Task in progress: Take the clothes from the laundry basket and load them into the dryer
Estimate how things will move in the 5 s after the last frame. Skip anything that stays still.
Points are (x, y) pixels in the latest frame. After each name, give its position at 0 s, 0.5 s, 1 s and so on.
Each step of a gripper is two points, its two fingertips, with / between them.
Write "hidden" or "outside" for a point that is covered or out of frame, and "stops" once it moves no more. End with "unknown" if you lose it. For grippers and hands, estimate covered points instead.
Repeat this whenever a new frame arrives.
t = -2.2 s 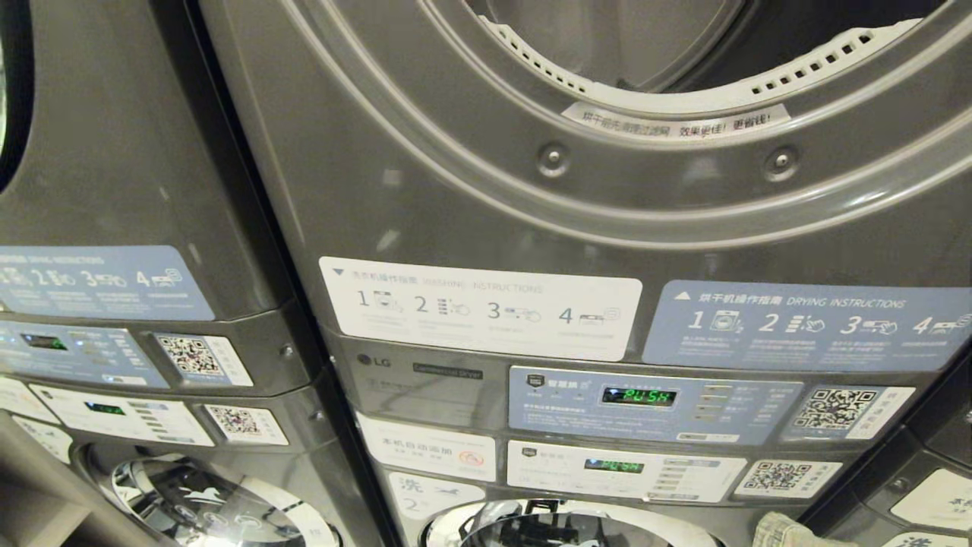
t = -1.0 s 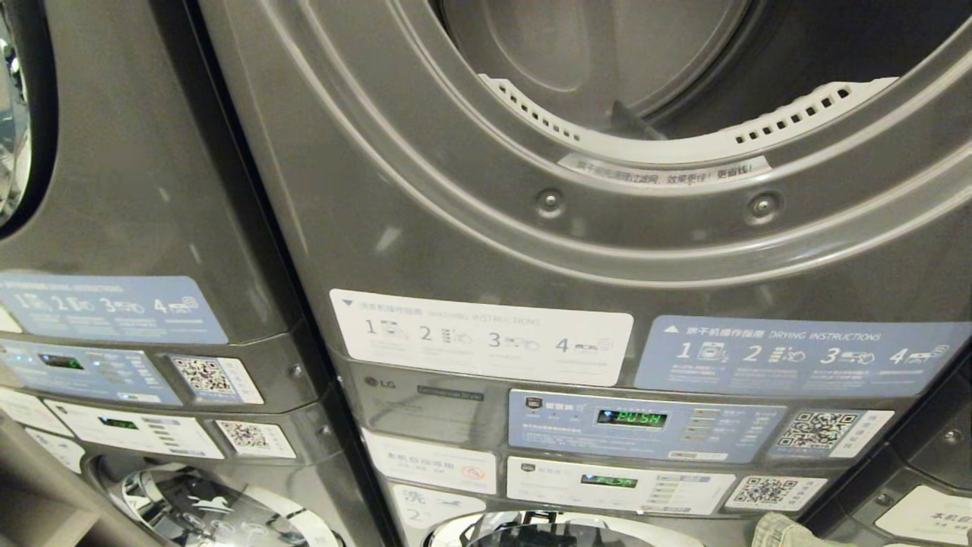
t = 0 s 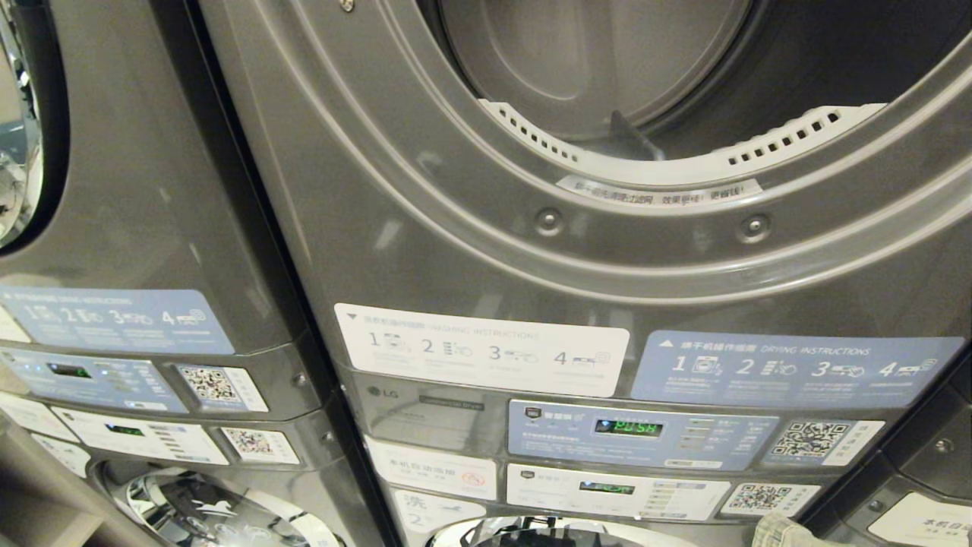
grey-green denim shorts: (790, 533) (791, 533) (829, 516) (857, 432) (784, 266) (650, 95) (676, 57) (678, 70) (680, 84) stops
right gripper: outside outside outside outside outside outside outside outside outside (613, 22)/(624, 14) (593, 10)/(613, 5)

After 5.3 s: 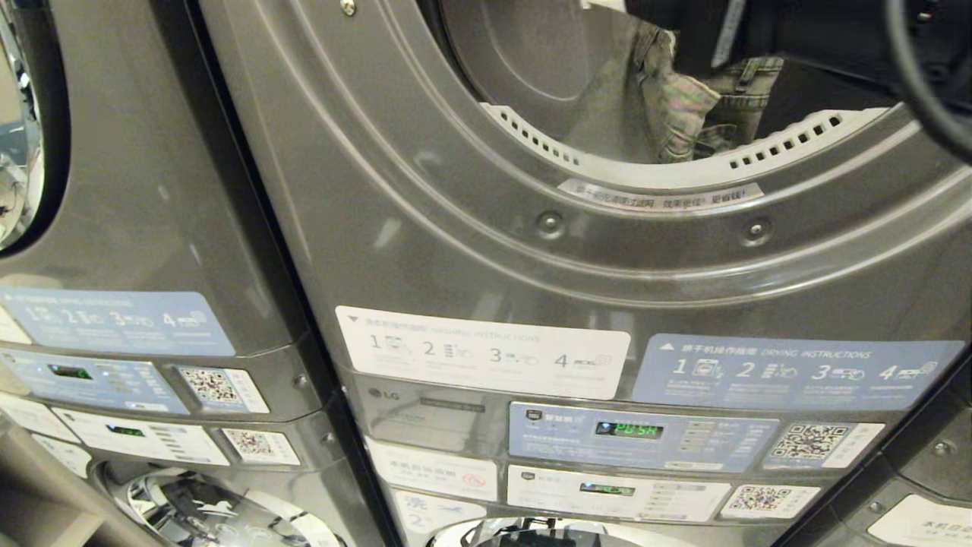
grey-green denim shorts: (687, 88) (689, 87) (691, 85) (691, 85) (691, 85) (691, 85) (679, 79) (665, 72) (650, 65) (600, 65) (551, 64)
round dryer door: hidden hidden hidden hidden hidden hidden hidden hidden (958, 84) (933, 97) (909, 110)
right gripper: (582, 3)/(607, 0) (748, 141)/(768, 129) (892, 260)/(907, 240) outside outside outside outside outside outside outside outside

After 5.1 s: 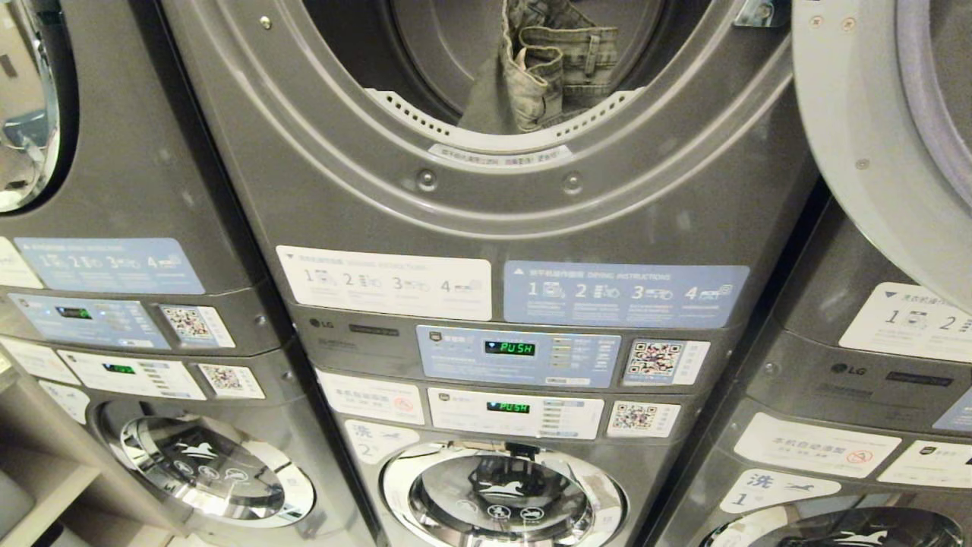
grey-green denim shorts: (538, 64) (475, 65) (426, 65) (372, 65) (338, 63) (360, 62) (378, 62) stops
round dryer door: (902, 114) (857, 126) (824, 135) (793, 128) (771, 114) (772, 93) (768, 68) stops

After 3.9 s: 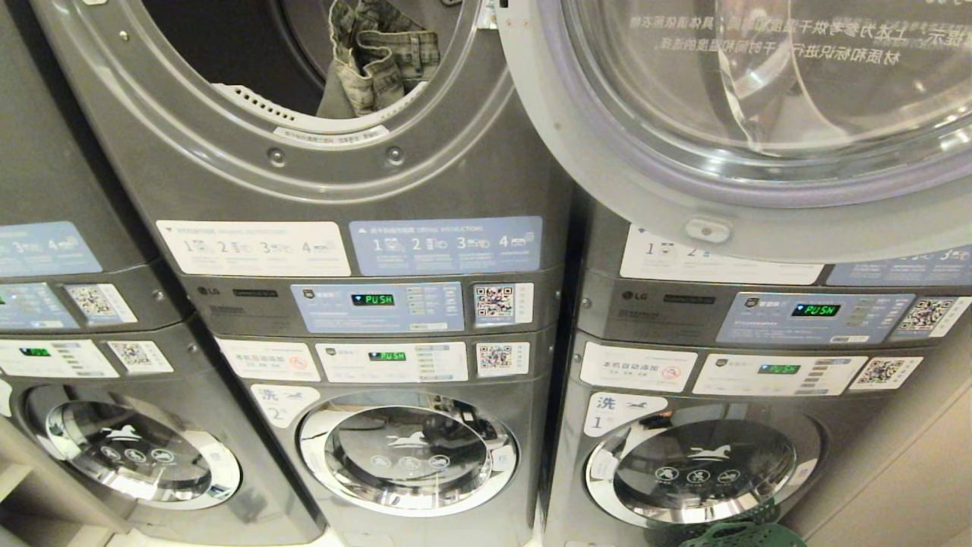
round dryer door: (770, 68) (771, 68) (771, 68) (771, 69) (769, 70) (769, 87) (772, 118) (775, 145) stops

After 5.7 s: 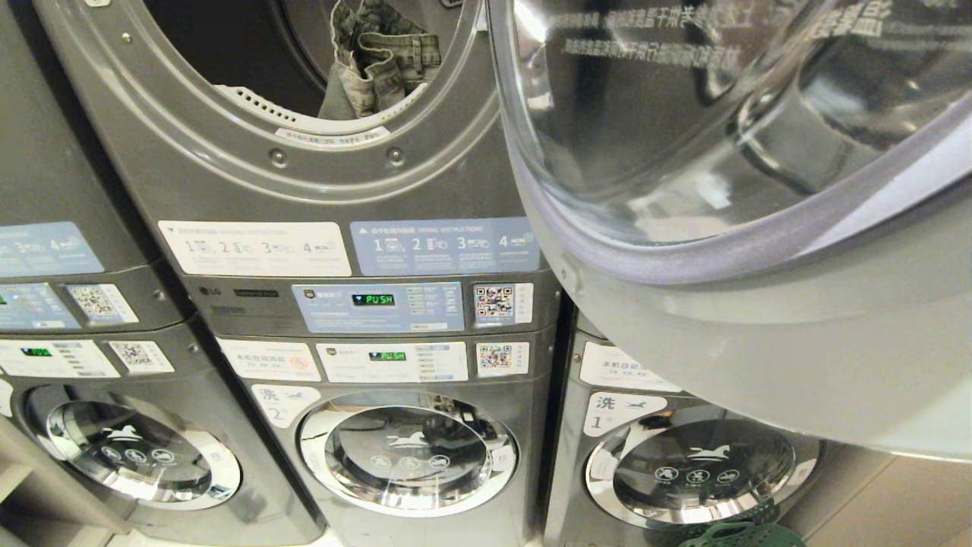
grey-green denim shorts: (378, 62) (386, 91) (392, 112) (398, 131) (403, 147) (403, 147) hidden hidden hidden hidden hidden
round dryer door: (775, 146) (756, 126) (738, 115) (721, 106) (707, 99) (701, 99) (520, 99) (335, 98) (301, 92) (312, 91) (315, 91)
right gripper: outside outside outside outside outside outside outside (565, 155)/(571, 143) (874, 249)/(882, 237) outside outside

